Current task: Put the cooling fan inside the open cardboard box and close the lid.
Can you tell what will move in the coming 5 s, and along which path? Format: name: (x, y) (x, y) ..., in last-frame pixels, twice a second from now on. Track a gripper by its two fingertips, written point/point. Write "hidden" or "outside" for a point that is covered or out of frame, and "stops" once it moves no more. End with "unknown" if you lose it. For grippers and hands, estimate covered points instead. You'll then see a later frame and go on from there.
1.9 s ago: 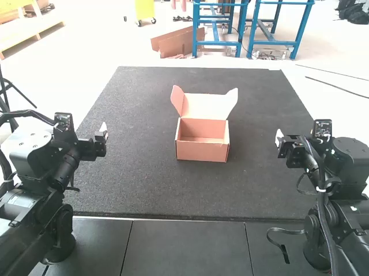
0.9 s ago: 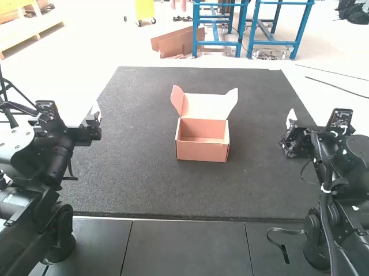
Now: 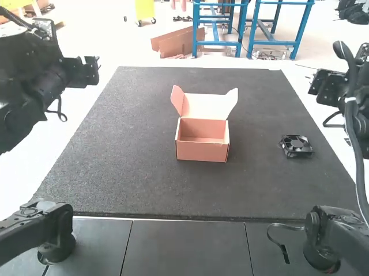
black cooling fan: (297, 146) (297, 146) (297, 146) (297, 146) (297, 146) (297, 146) (297, 146) (298, 146) (297, 143) (277, 129) (245, 109)
robot's left gripper: (65, 55)/(101, 58) (78, 68)/(111, 68) (84, 73)/(116, 75) (87, 77)/(118, 79) (87, 79)/(118, 81) (86, 80)/(117, 82) (85, 77)/(117, 78) (85, 77)/(117, 78) (85, 72)/(117, 73) (89, 62)/(120, 62) (88, 75)/(119, 78)
robot's right gripper: (316, 78)/(353, 84) (322, 124)/(355, 130) (319, 134)/(347, 135) (318, 136)/(343, 136) (315, 136)/(339, 135) (308, 143)/(330, 143) (306, 141)/(327, 142) (308, 146)/(326, 146) (310, 146)/(310, 146) (307, 108)/(307, 108) (260, 87)/(260, 87)

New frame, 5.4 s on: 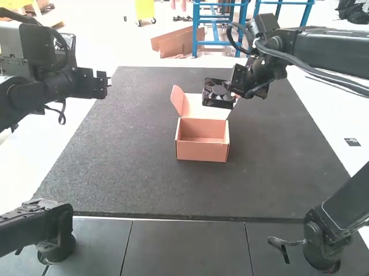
black cooling fan: (219, 93) (211, 113) (203, 123) (199, 136) (199, 143) stops
robot's left gripper: (79, 76)/(112, 81) (79, 74)/(112, 78) (81, 74)/(113, 78) (82, 76)/(114, 81) (94, 67)/(124, 71) (111, 79)/(137, 82) (124, 78)/(148, 80) (135, 83)/(158, 85) (142, 88)/(164, 89) (155, 89)/(177, 89) (156, 89)/(177, 89)
robot's right gripper: (233, 96)/(233, 96) (225, 115)/(225, 115) (214, 122)/(214, 122) (209, 127)/(215, 128) (222, 63)/(243, 72) (226, 81)/(247, 85) (227, 81)/(247, 86) (225, 84)/(245, 89) (227, 89)/(245, 94) (230, 93)/(245, 97) (232, 88)/(241, 90)

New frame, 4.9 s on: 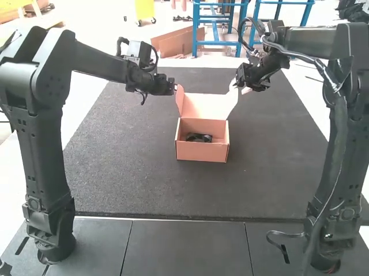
robot's left gripper: (156, 89)/(177, 89) (157, 89)/(177, 89) (156, 90)/(177, 90) (156, 90)/(177, 90) (159, 91)/(180, 91) (163, 84)/(184, 84) (161, 87)/(182, 88) (163, 95)/(185, 96) (163, 98)/(184, 98) (161, 106)/(182, 107) (160, 108)/(181, 109)
robot's right gripper: (231, 88)/(242, 91) (233, 87)/(240, 88) (233, 89)/(239, 90) (234, 92)/(237, 92) (234, 93)/(234, 93) (228, 94)/(228, 94) (227, 97)/(227, 97) (230, 102)/(230, 102) (226, 109)/(226, 109) (226, 116)/(226, 116) (226, 127)/(226, 127)

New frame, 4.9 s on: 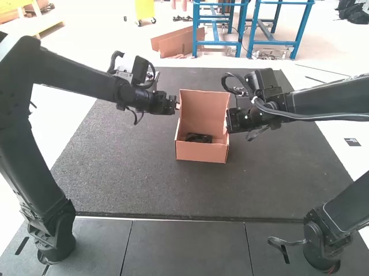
cardboard box with hinged lid: (202, 126) (202, 131) (203, 132) (205, 136) (208, 141) (208, 141) (208, 142) (208, 144) stops
robot's left gripper: (160, 107)/(181, 108) (158, 113)/(180, 114) (157, 116)/(178, 116) (155, 103)/(177, 103) (160, 79)/(182, 78) (174, 80)/(196, 80) (187, 97)/(209, 99) (191, 113)/(213, 117) (198, 129)/(219, 135) (190, 124)/(211, 130) (163, 49)/(188, 52)
robot's right gripper: (226, 124)/(226, 124) (226, 134)/(226, 134) (224, 141)/(224, 141) (210, 145)/(230, 139) (211, 144)/(232, 138) (217, 143)/(238, 137) (222, 130)/(245, 124) (228, 101)/(252, 96) (251, 105)/(277, 101) (251, 102)/(277, 100) (249, 87)/(275, 86)

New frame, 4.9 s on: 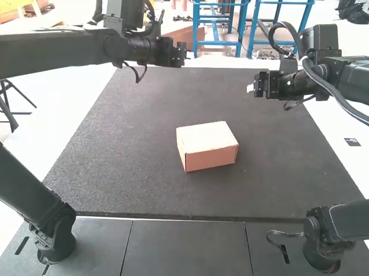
robot's left gripper: (168, 55)/(193, 57) (127, 24)/(157, 32) (111, 58)/(142, 65) (106, 85)/(136, 90) (105, 102)/(134, 108) (100, 114)/(129, 119) (86, 123)/(116, 125) (61, 126)/(94, 124) (65, 126)/(98, 126) (68, 125)/(101, 127) (74, 124)/(106, 129)
robot's right gripper: (250, 91)/(275, 90) (256, 59)/(284, 54) (271, 85)/(302, 84) (283, 101)/(316, 100) (280, 118)/(312, 118) (279, 123)/(310, 123) (276, 132)/(306, 132) (285, 132)/(315, 135) (289, 131)/(320, 136) (293, 131)/(324, 137) (293, 131)/(324, 136)

